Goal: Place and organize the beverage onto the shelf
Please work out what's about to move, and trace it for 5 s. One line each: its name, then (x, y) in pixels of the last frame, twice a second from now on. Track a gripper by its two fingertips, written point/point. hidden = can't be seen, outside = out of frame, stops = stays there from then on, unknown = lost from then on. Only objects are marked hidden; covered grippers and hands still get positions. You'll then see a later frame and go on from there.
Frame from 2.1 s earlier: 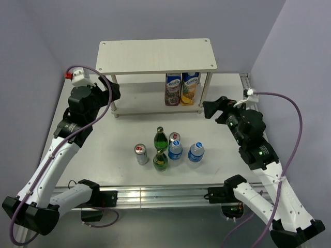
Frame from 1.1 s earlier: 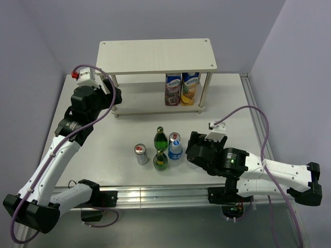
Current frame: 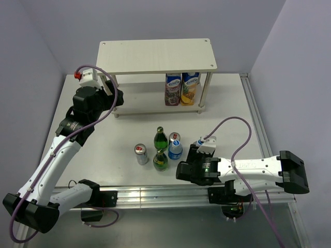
blue-label clear plastic bottle: (197, 153) (193, 119) (203, 50) (199, 42) (198, 42) (197, 39) stops
robot's right gripper: (192, 151)/(202, 153) (186, 118)/(199, 119) (194, 39)/(210, 42) (194, 40)/(208, 42) (188, 39)/(208, 42) (186, 48)/(206, 51) (195, 70)/(215, 74) (172, 148)/(189, 142) (170, 158)/(187, 154) (166, 157)/(184, 154) (171, 153)/(179, 152)

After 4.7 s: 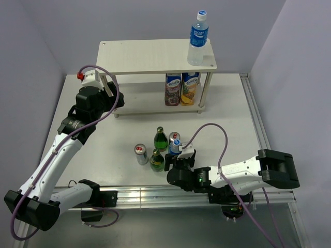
blue-label clear plastic bottle: (175, 152) (175, 148) (187, 105) (177, 59) (177, 40) (181, 39) stops
robot's left gripper: (105, 99)/(122, 95) (106, 100)/(123, 95) (106, 100)/(123, 95) (105, 99)/(123, 95) (105, 99)/(122, 95) (105, 99)/(122, 95) (105, 100)/(123, 95) (109, 105)/(128, 104) (124, 133)/(140, 133) (132, 149)/(147, 151) (131, 147)/(147, 146)
robot's right gripper: (166, 156)/(182, 153) (172, 152)/(180, 151) (181, 111)/(193, 111) (170, 52)/(184, 52) (173, 48)/(185, 48) (176, 44)/(188, 45) (173, 55)/(192, 57) (177, 88)/(197, 89) (178, 131)/(196, 130) (182, 134)/(201, 133) (182, 137)/(200, 136)

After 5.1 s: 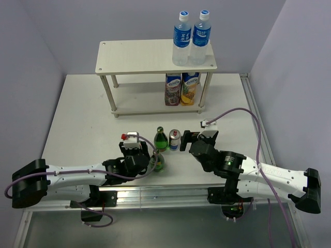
silver and blue can: hidden hidden (115, 73) (113, 50) (114, 46) stops
robot's left gripper: (134, 146)/(146, 145) (133, 136)/(144, 135) (107, 79)/(121, 77) (104, 35)/(118, 33) (108, 40)/(121, 39) (105, 39)/(123, 39) (106, 54)/(129, 54) (156, 123)/(174, 129) (173, 134)/(191, 140) (171, 135)/(189, 138) (169, 134)/(188, 136)
robot's right gripper: (182, 137)/(200, 136) (183, 136)/(201, 136) (183, 136)/(202, 136) (186, 136)/(204, 137) (187, 137)/(205, 137) (185, 137)/(203, 137) (186, 136)/(204, 137) (199, 129)/(217, 135) (204, 130)/(222, 137) stops

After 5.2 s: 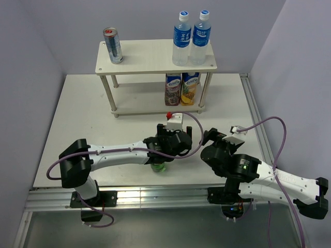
silver and blue can: hidden hidden hidden hidden hidden hidden (138, 52) (131, 48) (129, 46) stops
robot's left gripper: (169, 135)/(188, 137) (169, 135)/(188, 137) (170, 134)/(184, 134) (171, 133)/(182, 133) (174, 120)/(186, 121) (151, 70)/(164, 69) (130, 44)/(144, 43) (122, 41)/(136, 39) (120, 38)/(133, 36) (121, 36)/(134, 35) (119, 35)/(139, 32)

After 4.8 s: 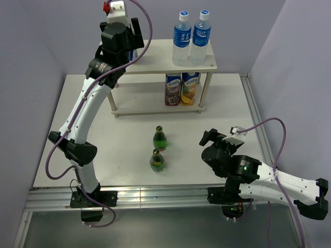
robot's left gripper: (119, 35)/(138, 32) (117, 40)/(140, 37) (120, 98)/(141, 100) (128, 136)/(143, 140) (138, 157)/(150, 162) (143, 162)/(157, 168) (151, 156)/(166, 162) (155, 154)/(168, 158) (142, 153)/(155, 155) (124, 127)/(138, 126) (125, 100)/(138, 98)
robot's right gripper: (206, 131)/(223, 138) (205, 131)/(223, 138) (206, 131)/(224, 138) (202, 133)/(221, 139) (201, 134)/(220, 139) (199, 134)/(218, 139) stops

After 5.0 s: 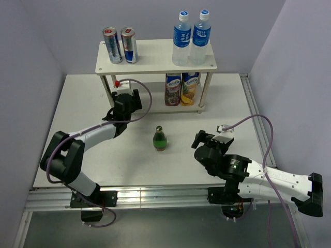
robot's left gripper: (125, 99)/(138, 97) (124, 94)/(136, 93) (120, 92)/(136, 90) (119, 94)/(136, 92) (118, 103)/(136, 101) (132, 137)/(147, 140) (141, 147)/(155, 151) (150, 140)/(166, 144) (158, 137)/(170, 139) (151, 132)/(164, 134) (138, 108)/(152, 109)

